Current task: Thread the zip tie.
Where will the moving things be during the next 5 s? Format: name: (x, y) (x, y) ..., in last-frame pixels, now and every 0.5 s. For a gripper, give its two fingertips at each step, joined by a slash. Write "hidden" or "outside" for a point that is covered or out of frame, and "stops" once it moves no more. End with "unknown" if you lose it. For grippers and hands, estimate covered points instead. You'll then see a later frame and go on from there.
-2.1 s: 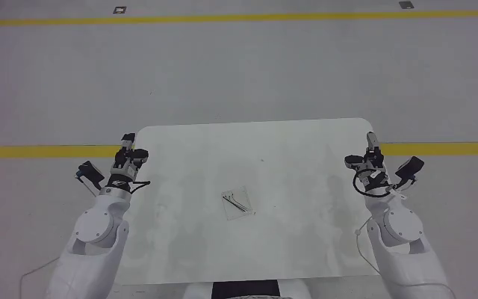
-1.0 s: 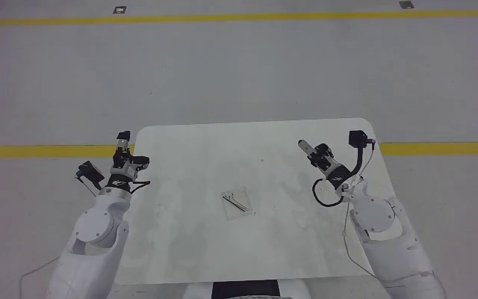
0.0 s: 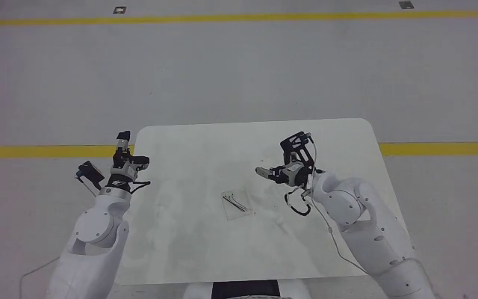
robot's right gripper: (255, 171)/(286, 154) (252, 186)/(282, 158) (249, 198)/(276, 166) (232, 204)/(254, 168) (231, 208)/(252, 172) (226, 218)/(245, 183) (225, 219)/(244, 184) (217, 222)/(244, 193) (216, 223)/(243, 193) (215, 221)/(242, 192) (220, 215)/(246, 187)

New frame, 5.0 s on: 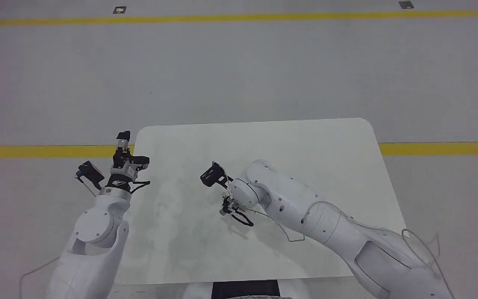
robot's right gripper: (220, 215)/(246, 187) (233, 203)/(237, 199) (233, 203)/(238, 197) (236, 201)/(237, 200) (236, 201)/(238, 200) (234, 201)/(238, 197) (234, 202)/(239, 198) (235, 203)/(239, 199) (237, 202)/(238, 202) (236, 201)/(236, 201) (229, 200)/(229, 200)

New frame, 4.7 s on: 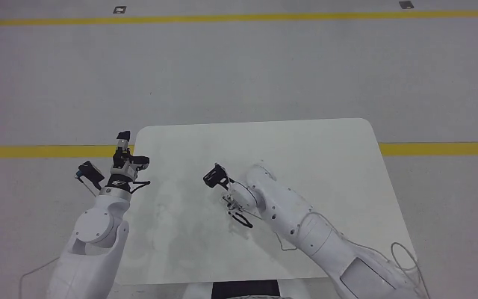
black zip tie: (234, 204) (226, 199) (219, 191) (209, 174) (201, 158) (191, 154) (184, 148) (182, 148) (180, 153) (180, 157) (181, 158)
robot's left gripper: (143, 158)/(125, 132) (143, 158)/(125, 132) (143, 158)/(125, 132) (143, 158)/(125, 132) (143, 158)/(125, 132) (152, 161)/(131, 141) (163, 166)/(142, 148) (168, 165)/(144, 148) (178, 165)/(158, 149) stops
robot's right gripper: (235, 202)/(235, 201) (222, 195)/(223, 195) (219, 194)/(219, 194) (207, 167)/(207, 167) (201, 156)/(201, 156) (186, 147)/(186, 147) (185, 143)/(185, 143) (184, 140)/(184, 140) (182, 148)/(183, 149) stops

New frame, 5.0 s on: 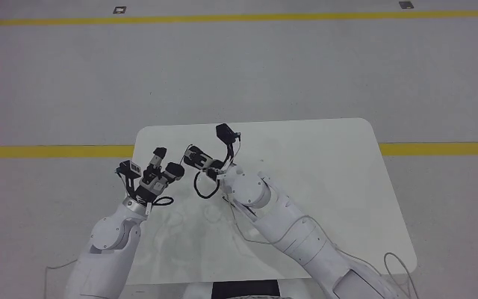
black zip tie: (181, 158) (181, 157) (181, 156) (182, 156) (183, 155) (183, 155) (178, 155) (176, 157) (178, 172) (181, 182) (186, 183)
robot's left gripper: (181, 166)/(161, 149) (181, 163)/(168, 150) (181, 161)/(171, 152) (180, 159)/(174, 153) (180, 157)/(178, 155) (180, 157)/(179, 157) (175, 157)/(175, 157) (171, 160)/(171, 160) (172, 178)/(172, 178) (175, 183)/(175, 182) (182, 185)/(182, 185)
robot's right gripper: (185, 151)/(185, 151) (185, 150)/(185, 150) (183, 150)/(184, 150) (184, 149)/(185, 150) (186, 149)/(186, 149) (186, 149)/(186, 149) (186, 142)/(202, 154) (195, 141)/(211, 161) (216, 144)/(218, 170) (215, 155)/(216, 183) (220, 158)/(211, 191)

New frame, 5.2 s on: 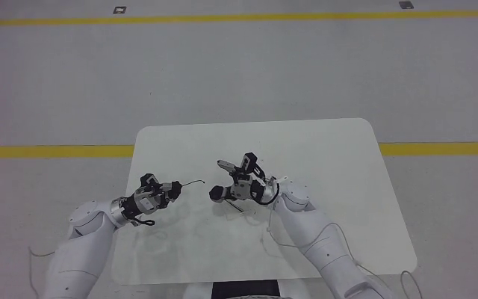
black zip tie: (187, 184) (187, 184) (187, 184) (188, 183) (190, 185) (193, 188) (193, 188) (193, 185) (192, 187) (191, 189) (191, 194)
robot's left gripper: (182, 185)/(182, 185) (182, 185)/(182, 185) (182, 185)/(182, 185) (182, 185)/(182, 185) (182, 185)/(182, 185) (193, 203)/(176, 172) (192, 205)/(173, 171) (196, 209)/(173, 175) (200, 207)/(178, 173) (201, 208)/(181, 175) (200, 202)/(188, 181)
robot's right gripper: (220, 159)/(210, 194) (211, 169)/(205, 188) (207, 173)/(203, 185) (202, 178)/(202, 179) (204, 177)/(204, 178) (203, 180)/(202, 180) (203, 180)/(202, 180) (205, 176)/(205, 176) (202, 176)/(202, 177) (201, 180)/(201, 181) (202, 186)/(202, 186)

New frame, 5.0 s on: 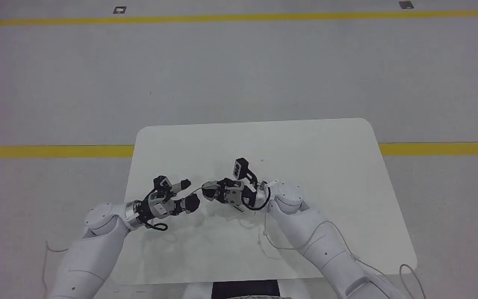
black zip tie: (191, 194) (190, 199) (189, 199) (189, 199) (189, 198) (188, 196) (188, 193) (184, 190) (178, 182) (161, 164) (147, 145)
robot's left gripper: (200, 202)/(188, 181) (201, 203)/(191, 185) (200, 201)/(193, 187) (199, 199)/(196, 190) (199, 197)/(198, 193) (199, 194)/(199, 194) (199, 192)/(199, 192) (193, 188)/(193, 187) (187, 179)/(187, 179) (170, 160)/(170, 160) (155, 134)/(155, 134)
robot's right gripper: (202, 186)/(202, 186) (200, 194)/(200, 195) (200, 195)/(200, 196) (199, 195)/(199, 195) (200, 194)/(200, 195) (200, 193)/(200, 193) (200, 192)/(200, 192) (217, 164)/(217, 192) (215, 163)/(219, 190) (204, 180)/(224, 190) (204, 179)/(224, 190)

